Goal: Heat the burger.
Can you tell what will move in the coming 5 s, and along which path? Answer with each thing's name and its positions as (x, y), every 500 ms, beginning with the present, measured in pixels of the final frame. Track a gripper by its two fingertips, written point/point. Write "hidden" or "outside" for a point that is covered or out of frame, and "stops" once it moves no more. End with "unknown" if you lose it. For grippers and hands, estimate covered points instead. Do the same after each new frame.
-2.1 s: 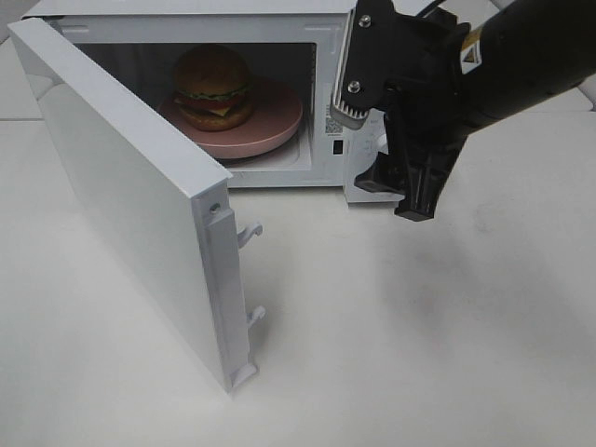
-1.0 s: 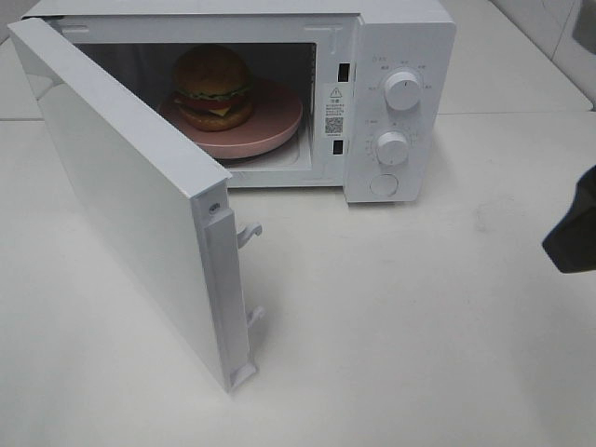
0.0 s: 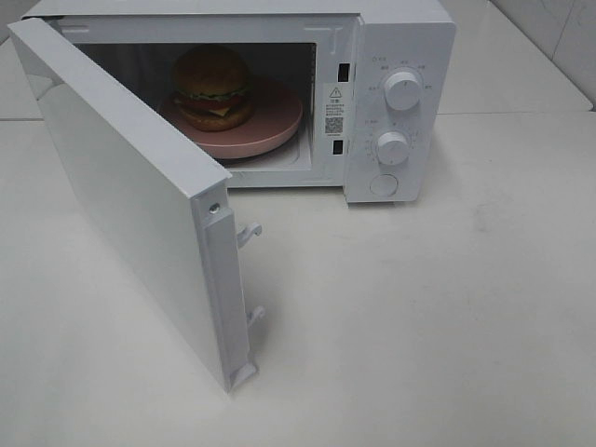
white microwave door: (136, 199) (136, 199) (136, 199) (136, 199) (136, 199) (136, 199) (136, 199) (136, 199) (136, 199) (136, 199) (146, 190)

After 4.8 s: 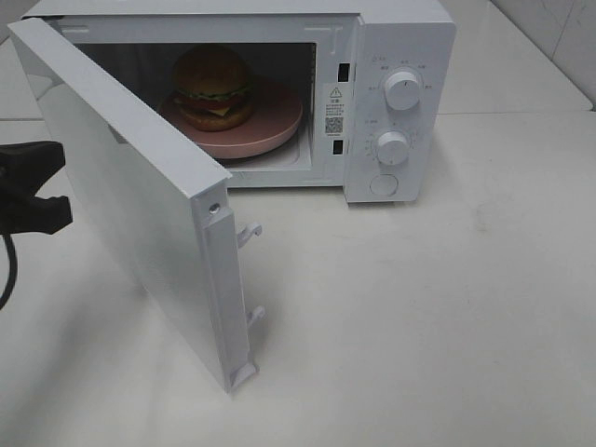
white microwave door: (136, 199) (160, 177) (179, 151) (188, 128) (188, 115) (188, 111) stops
left gripper: (62, 156)/(56, 149) (130, 148)/(123, 142) (196, 119)/(188, 114) (249, 91)/(240, 86) (290, 78)/(281, 74) (307, 90)/(298, 85) (311, 112)/(300, 105) (314, 133)/(303, 125) (259, 201)/(248, 195) (141, 223)/(131, 221) outside

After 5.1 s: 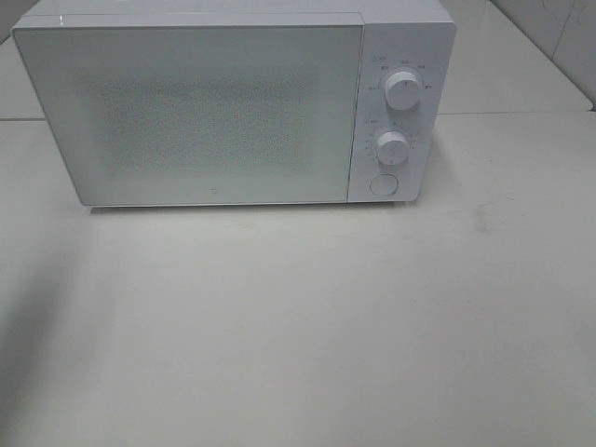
right gripper: outside outside outside outside outside outside outside outside outside (529, 84)/(539, 68) (531, 103)/(541, 90)

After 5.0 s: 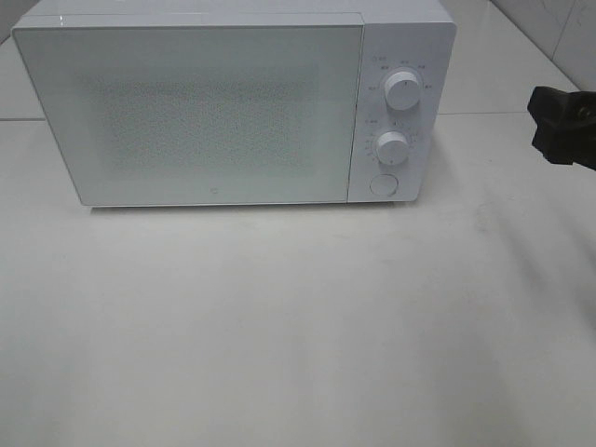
right gripper: (531, 103)/(541, 90) (498, 140)/(510, 132) (457, 173)/(475, 177) (404, 162)/(431, 167) (378, 144)/(414, 149) (368, 129)/(410, 134) (367, 136)/(410, 140) (367, 144)/(410, 145) (373, 145)/(408, 148) (376, 141)/(407, 153) (387, 134)/(395, 162)

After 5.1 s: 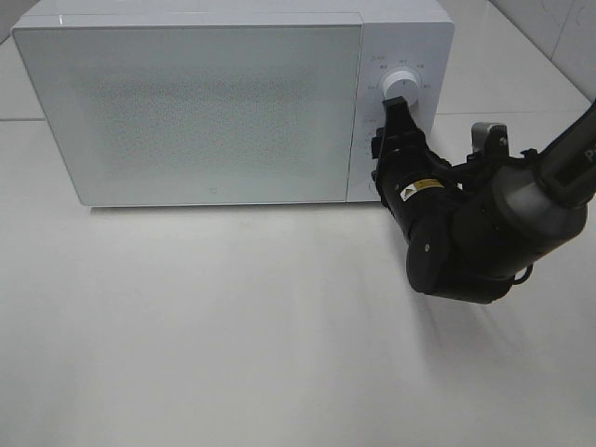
right gripper: (390, 132)/(392, 164) (395, 131)/(385, 163) (397, 131)/(385, 162) (393, 130)/(381, 166) (385, 120)/(374, 174) (373, 120)/(367, 172) (377, 144)/(368, 169) (420, 176)/(412, 180) (463, 208)/(456, 191) (558, 222)/(551, 193) outside

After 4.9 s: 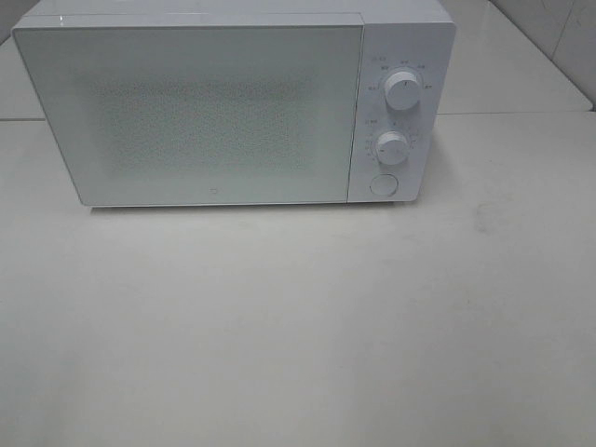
right gripper: outside outside outside outside outside outside (565, 84)/(573, 64) (543, 123)/(552, 108) (489, 160)/(497, 151) (428, 190)/(436, 183) (386, 186)/(393, 183)

